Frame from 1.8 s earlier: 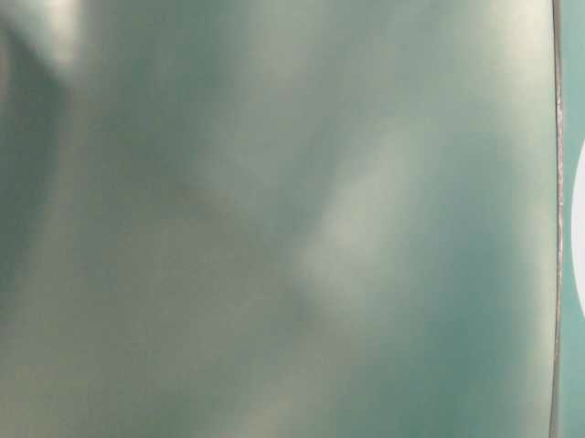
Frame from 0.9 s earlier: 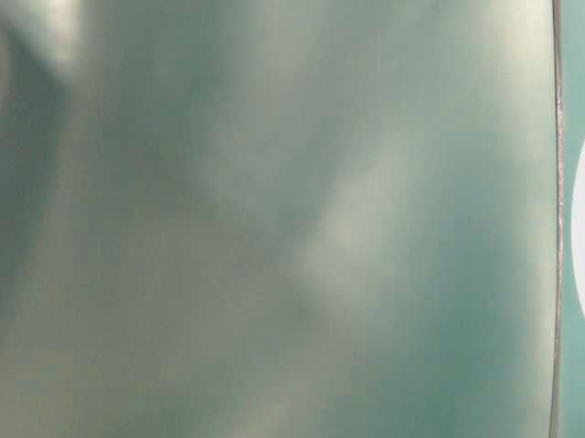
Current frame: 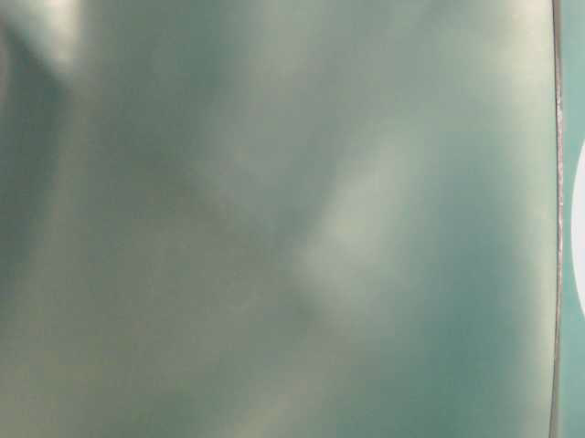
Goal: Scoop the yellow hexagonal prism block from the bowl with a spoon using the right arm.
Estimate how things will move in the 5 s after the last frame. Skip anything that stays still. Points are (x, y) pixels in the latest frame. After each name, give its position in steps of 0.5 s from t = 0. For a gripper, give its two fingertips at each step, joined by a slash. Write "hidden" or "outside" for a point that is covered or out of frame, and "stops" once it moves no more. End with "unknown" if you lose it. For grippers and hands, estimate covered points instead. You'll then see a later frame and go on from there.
red plastic spoon: hidden hidden hidden hidden hidden hidden hidden (580, 23) (577, 55) (573, 87) (577, 113)

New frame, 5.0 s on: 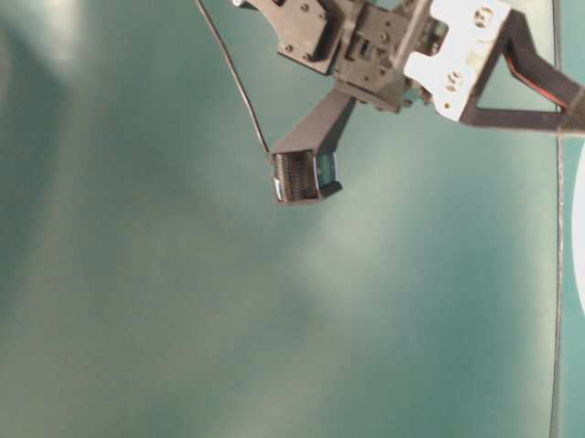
red plastic spoon: (578, 113) hidden (567, 236) hidden hidden hidden hidden hidden (544, 231) (451, 259) (354, 242)
yellow hexagonal block: hidden hidden hidden hidden hidden hidden hidden hidden hidden (413, 320) (352, 278)
robot gripper: (583, 122)/(583, 117) (583, 173)/(583, 168) (542, 228)/(545, 220) (557, 186)/(559, 179) (574, 142)/(574, 137) (582, 130)/(581, 125) (577, 165)/(577, 159) (572, 201)/(574, 194) (528, 223)/(532, 215) (418, 224)/(426, 214) (321, 189)/(334, 181)

